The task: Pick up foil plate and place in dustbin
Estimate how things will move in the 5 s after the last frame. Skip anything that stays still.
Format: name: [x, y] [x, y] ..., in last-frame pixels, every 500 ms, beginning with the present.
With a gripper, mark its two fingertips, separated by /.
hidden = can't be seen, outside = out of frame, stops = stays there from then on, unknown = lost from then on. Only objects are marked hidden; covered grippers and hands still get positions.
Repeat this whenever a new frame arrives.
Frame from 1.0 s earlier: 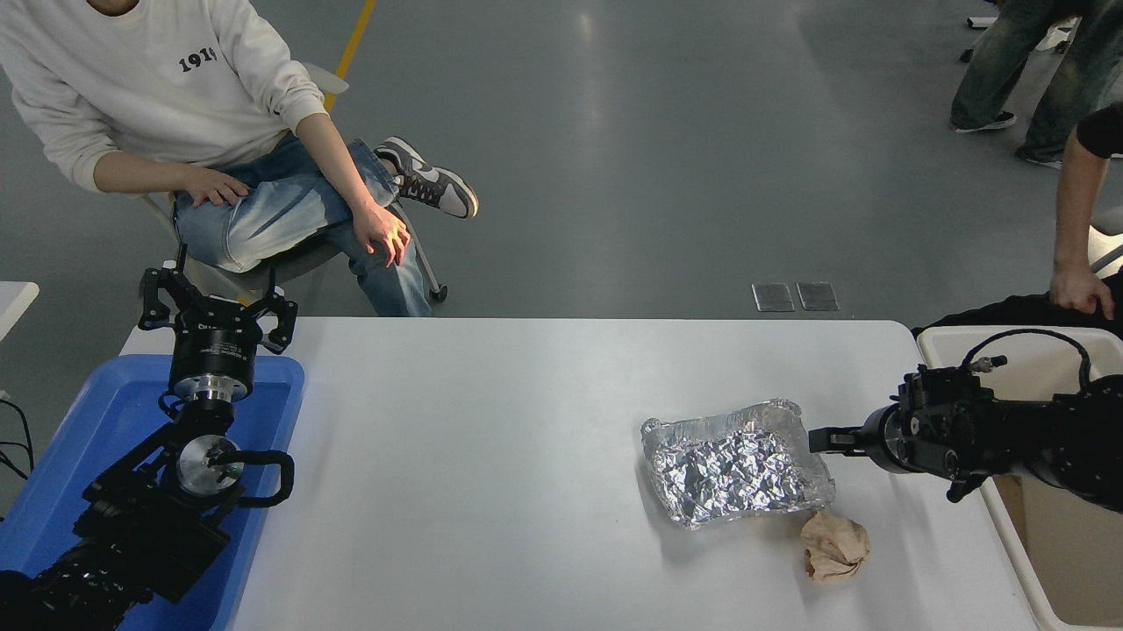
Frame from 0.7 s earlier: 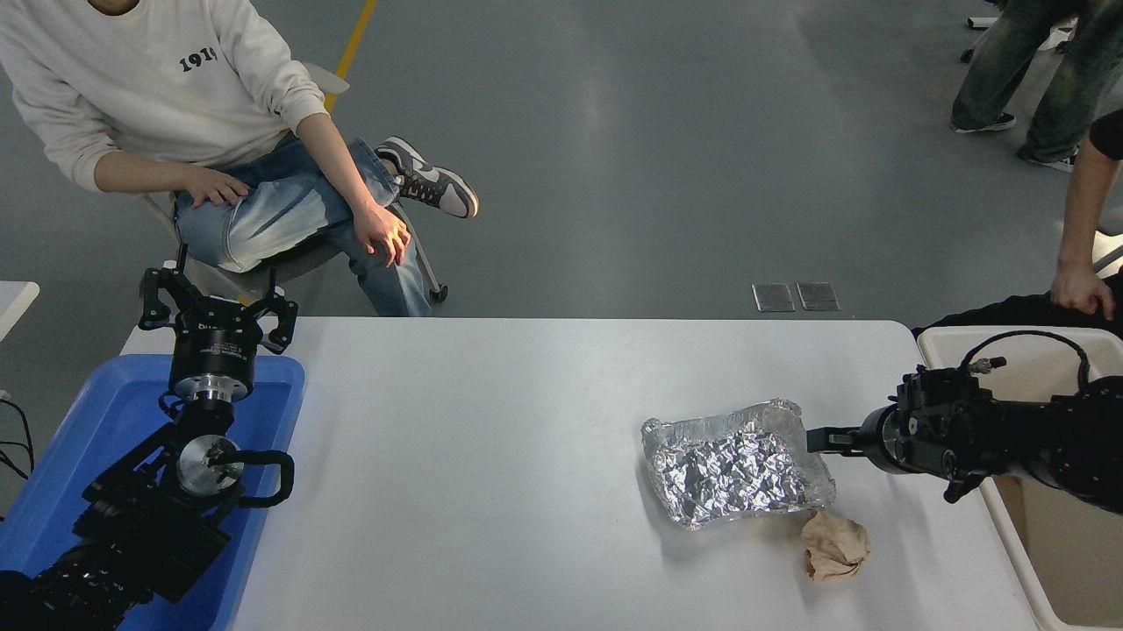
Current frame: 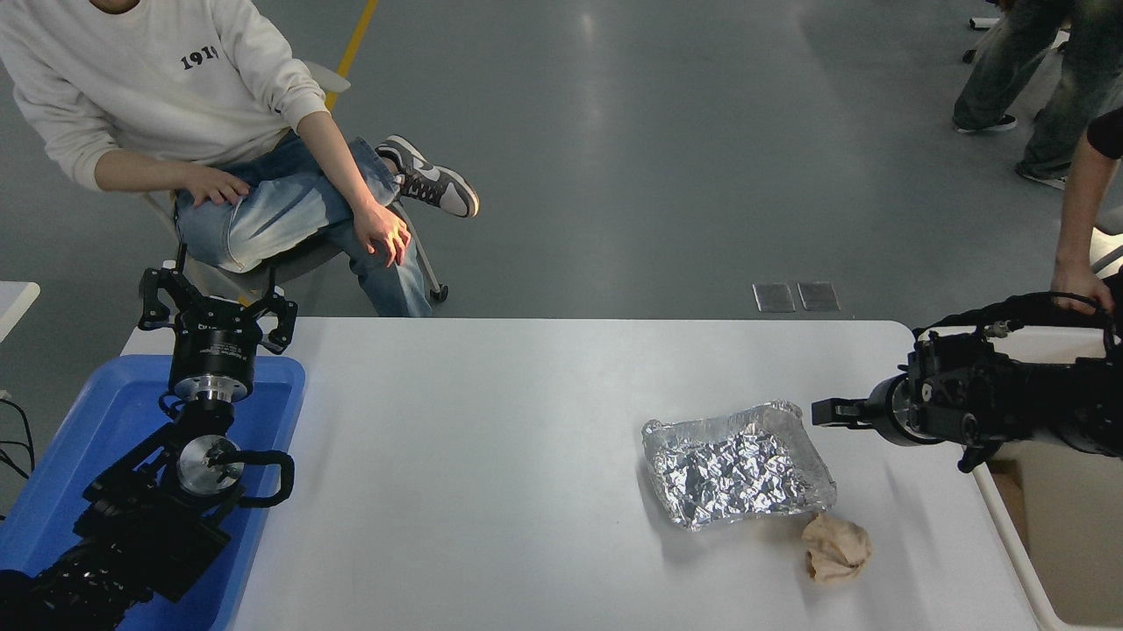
foil tray: [737, 463] [737, 463] [737, 463] [737, 463] [737, 463] [737, 463] [737, 463] [737, 463] [726, 450] [794, 379] [873, 332]
robot's right gripper: [838, 413]/[909, 417] [867, 356]/[954, 362] [826, 355]/[923, 346] [823, 362]/[923, 353] [808, 364]/[894, 358] [798, 397]/[869, 394] [791, 437]/[854, 437] [803, 453]/[803, 453] [804, 450]/[804, 450] [900, 368]/[900, 368] [972, 311]/[972, 311]

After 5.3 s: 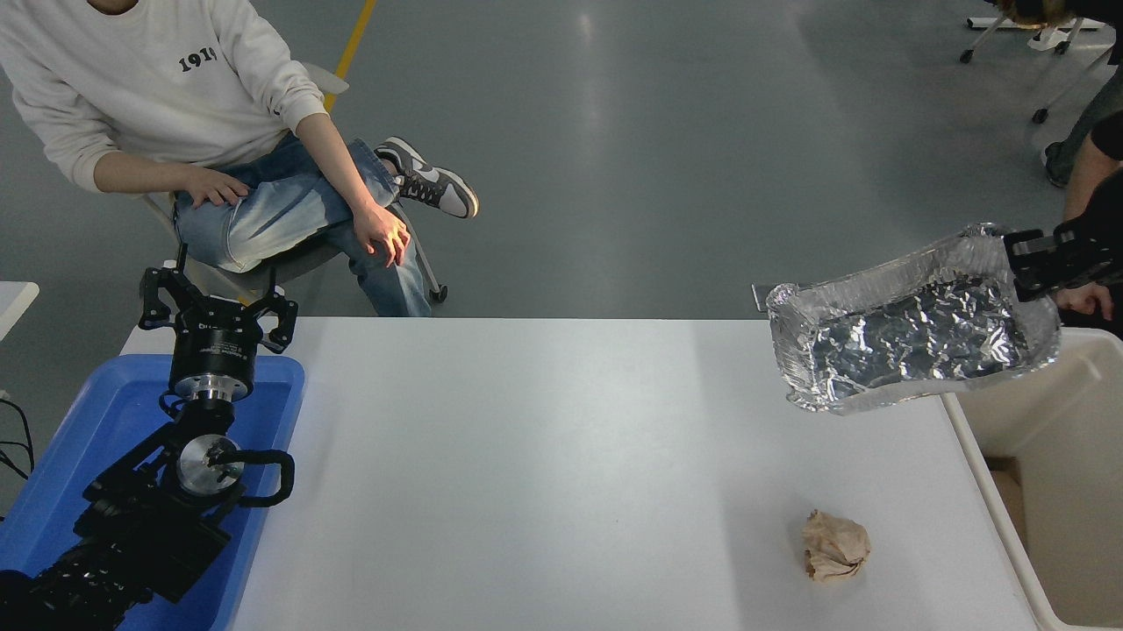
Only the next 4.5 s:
foil tray: [914, 323] [1107, 321] [1104, 237] [1081, 307] [1068, 420] [1058, 417] [1048, 408] hidden hidden hidden
robot's right gripper: [1041, 290]/[1041, 290] outside outside outside outside outside [1108, 429]/outside [1090, 447]/outside [1037, 456]/outside [916, 408]/[998, 436]

